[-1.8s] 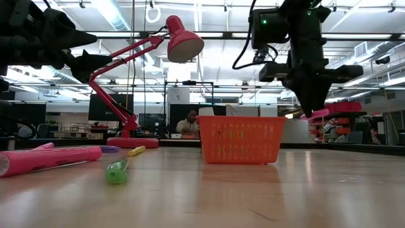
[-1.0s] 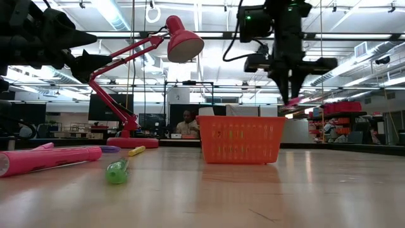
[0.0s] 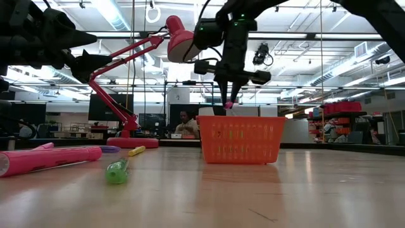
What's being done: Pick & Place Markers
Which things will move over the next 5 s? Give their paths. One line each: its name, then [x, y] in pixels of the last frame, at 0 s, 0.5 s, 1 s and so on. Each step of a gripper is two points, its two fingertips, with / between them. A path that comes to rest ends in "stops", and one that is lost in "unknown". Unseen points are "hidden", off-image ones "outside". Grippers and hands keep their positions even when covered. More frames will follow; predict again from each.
robot's right gripper: [226, 106]/[230, 107] [228, 115]/[231, 116] [222, 128]/[226, 128] [223, 138]/[226, 139] [216, 138]/[220, 139] [211, 136]/[224, 140] [210, 114]/[222, 118] [227, 94]/[236, 98] [241, 95]/[243, 96] [239, 88]/[240, 89] [251, 75]/[251, 75]

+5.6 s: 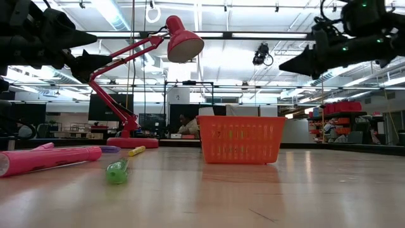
robot's left gripper: [113, 60]/[98, 41] [113, 60]/[98, 41] [113, 60]/[98, 41] [113, 60]/[98, 41] [113, 60]/[98, 41] [113, 60]/[98, 41] [113, 60]/[98, 41] [113, 61]/[99, 42] [112, 55]/[99, 32] [99, 55]/[93, 32] [99, 60]/[100, 35]
robot's right gripper: [278, 67]/[278, 67] [292, 83]/[292, 83] [301, 91]/[301, 91] [305, 79]/[305, 79] [306, 71]/[306, 71] stops

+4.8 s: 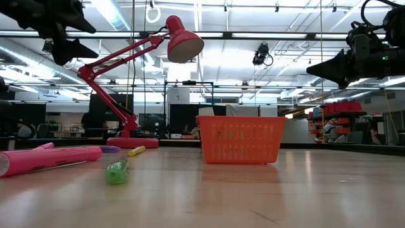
robot's left gripper: [100, 58]/[98, 35] [100, 64]/[106, 40] [102, 67]/[114, 49] [80, 56]/[105, 43] [53, 46]/[88, 36] [45, 45]/[90, 31] [37, 69]/[92, 54] [30, 96]/[88, 86] [12, 125]/[72, 123] [11, 167]/[73, 167] [10, 175]/[59, 177]

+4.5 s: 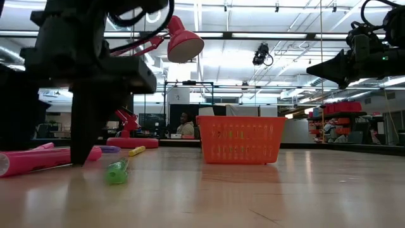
thick pink marker: [47, 159] [47, 159] [53, 147] [67, 118] [82, 90] [99, 58] [126, 64] [155, 77] [186, 90] [210, 103] [217, 110]
robot's left gripper: [11, 167]/[73, 167] [10, 175]/[59, 177] [13, 180]/[27, 180] [32, 151]/[43, 150] [69, 97]/[77, 94] [89, 61]/[97, 58] [110, 64]/[118, 62] [153, 82]/[161, 80] [187, 94]/[193, 92] [216, 105]/[222, 104] [216, 112]/[221, 111]

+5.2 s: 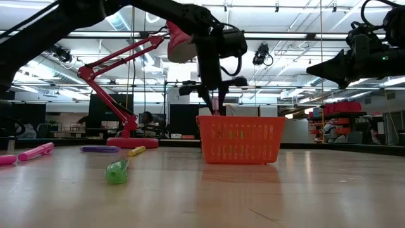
thick pink marker: [216, 111] [211, 117] [210, 123] hidden hidden hidden hidden hidden hidden hidden hidden
robot's left gripper: [214, 114]/[219, 114] [209, 123]/[214, 123] [206, 129]/[211, 129] [204, 130]/[215, 131] [206, 127]/[222, 127] [197, 118]/[215, 120] [193, 95]/[203, 95] [177, 60]/[168, 53] [163, 20]/[124, 9] outside [39, 2]/outside

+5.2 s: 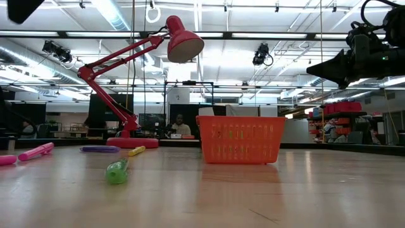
robot's left gripper: [12, 23]/outside outside outside outside outside outside outside outside [52, 90]/[45, 86] [53, 92]/[56, 89] [59, 89]/[65, 86]

